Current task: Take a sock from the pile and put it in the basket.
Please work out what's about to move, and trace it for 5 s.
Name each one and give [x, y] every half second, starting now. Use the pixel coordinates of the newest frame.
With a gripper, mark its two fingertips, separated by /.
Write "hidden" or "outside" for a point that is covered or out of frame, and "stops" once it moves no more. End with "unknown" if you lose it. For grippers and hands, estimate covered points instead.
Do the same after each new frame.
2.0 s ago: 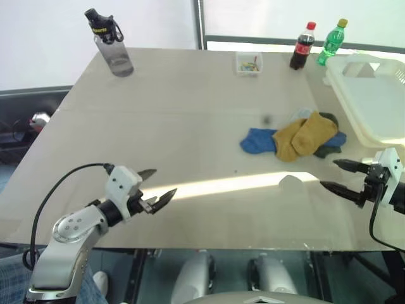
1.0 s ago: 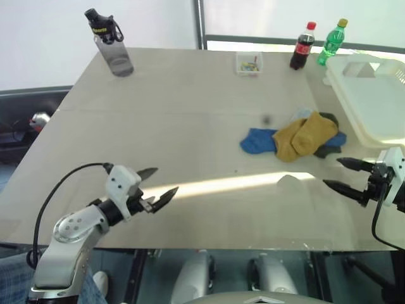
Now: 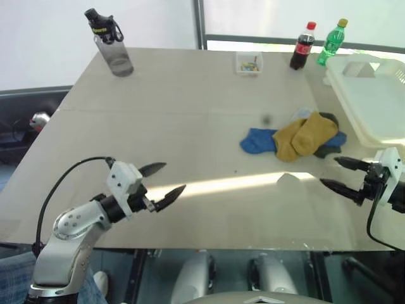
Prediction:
mustard yellow sock: [314, 134] [314, 134] [314, 134] [314, 134] [315, 132] [301, 135] [251, 161] [230, 164] [230, 163] [230, 178] [234, 190]
left gripper: [166, 163]/[186, 185] [182, 163]/[198, 193] [187, 166]/[201, 199] [187, 168]/[199, 201] stops
right gripper: [333, 158]/[320, 179] [326, 155]/[310, 173] [323, 143]/[303, 159] [313, 141]/[298, 154] [311, 144]/[304, 149] [289, 140]/[282, 144] [240, 174]/[235, 180] [215, 169]/[199, 182] [261, 154]/[246, 166] [257, 173]/[250, 179] [259, 184]/[257, 187]

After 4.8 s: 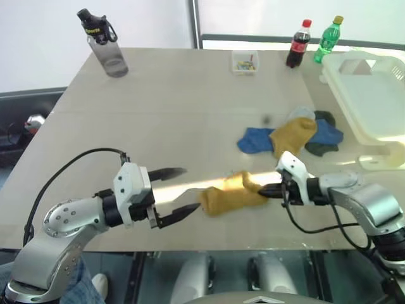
mustard yellow sock: [234, 194] [233, 184] [237, 183] [241, 182] [257, 178] [262, 178] [242, 182] [238, 181] stops
right gripper: [260, 189]/[258, 192] [258, 177]/[256, 179] [264, 179]/[260, 183] [272, 179]/[261, 189] [294, 156]/[280, 165] [294, 163]/[281, 174] [274, 188]/[264, 199] [271, 186]/[263, 198] [272, 182]/[264, 194] [285, 158]/[275, 168] [301, 136]/[287, 146]

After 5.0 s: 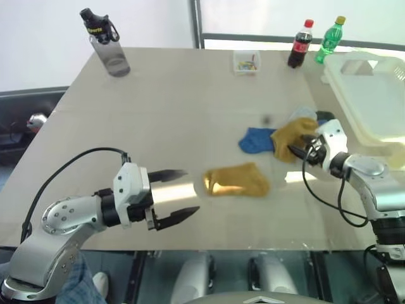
mustard yellow sock: [293, 137] [293, 137] [294, 137] [268, 141] [237, 146] [232, 145] [247, 145] [255, 144] stops
left gripper: [187, 173]/[200, 207] [186, 173]/[199, 206] [187, 171]/[199, 205] [187, 171]/[200, 204] [188, 170]/[201, 204] [175, 168]/[190, 200] [159, 165]/[175, 195] [151, 158]/[168, 186] [160, 152]/[177, 180] [181, 144]/[199, 167] [211, 141]/[228, 152]
right gripper: [301, 136]/[287, 146] [294, 148]/[282, 160] [292, 151]/[287, 156] [261, 150]/[258, 153] [223, 147]/[220, 149] [231, 146]/[228, 149] [263, 149]/[260, 152] [283, 148]/[280, 152] [285, 146]/[282, 149] [285, 143]/[282, 146] [281, 142]/[277, 144]

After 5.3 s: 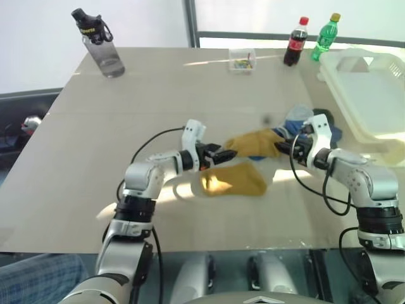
mustard yellow sock: [256, 144] [256, 144] [255, 144] [250, 144] [240, 172] [237, 180] stops
left gripper: [222, 146]/[237, 152] [228, 148]/[230, 150] [227, 146]/[228, 147] [223, 142]/[225, 144] [211, 171]/[212, 173] [208, 179]/[209, 181] [208, 178]/[209, 180] [206, 176]/[207, 178] [201, 173]/[207, 178] [195, 170]/[207, 178] [189, 167]/[208, 179]
right gripper: [278, 142]/[274, 144] [276, 143]/[273, 144] [276, 141]/[273, 142] [269, 139]/[267, 141] [261, 167]/[259, 168] [259, 175]/[257, 177] [259, 173]/[257, 174] [262, 178]/[256, 182] [263, 178]/[254, 185] [259, 172]/[250, 185] [256, 166]/[247, 185]

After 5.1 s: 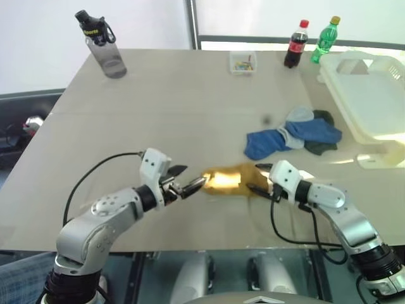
mustard yellow sock: [237, 181] [237, 181] [237, 180] [242, 178] [250, 176] [254, 176] [255, 176] [256, 176] [256, 179] [255, 181] [255, 183]
mustard yellow sock: [237, 179] [237, 179] [237, 179] [243, 176] [251, 174] [255, 174] [256, 175] [257, 175] [256, 178] [255, 180] [255, 182]
left gripper: [188, 167]/[208, 179] [200, 177]/[209, 183] [219, 179]/[222, 182] [235, 173]/[236, 175] [248, 173]/[249, 175] [256, 175]/[257, 177] [260, 176]/[261, 178] [265, 177]/[265, 179] [260, 183]/[263, 188] [243, 177]/[250, 191] [212, 147]/[223, 173]
right gripper: [255, 165]/[246, 185] [255, 166]/[246, 185] [254, 166]/[245, 185] [254, 166]/[244, 185] [262, 161]/[253, 182] [266, 155]/[256, 176] [264, 150]/[253, 169] [263, 144]/[250, 161] [265, 159]/[253, 173] [266, 171]/[256, 181] [263, 177]/[256, 183]

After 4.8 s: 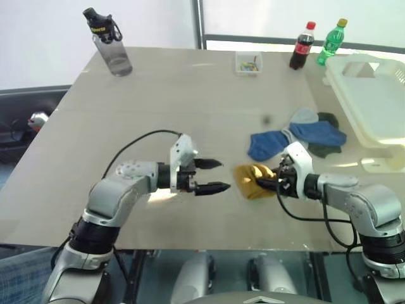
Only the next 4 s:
mustard yellow sock: [255, 181] [254, 185] [259, 184] [286, 160] [335, 104] [366, 101] [380, 101] [373, 103] [375, 106]
mustard yellow sock: [255, 181] [255, 184] [260, 183] [287, 159] [335, 104] [367, 100] [380, 99] [373, 101] [376, 105]
left gripper: [223, 164]/[231, 186] [196, 122]/[210, 154] [178, 141]/[189, 173] [174, 147]/[184, 180] [172, 152]/[181, 187] [173, 151]/[182, 185] [172, 148]/[183, 182] [166, 154]/[178, 186] [158, 165]/[172, 193]
right gripper: [266, 174]/[256, 181] [260, 182]/[256, 186] [264, 182]/[261, 184] [290, 158]/[288, 160] [339, 103]/[336, 106] [371, 95]/[368, 98] [388, 89]/[384, 95] [363, 116]/[357, 127] [339, 156]/[328, 175]

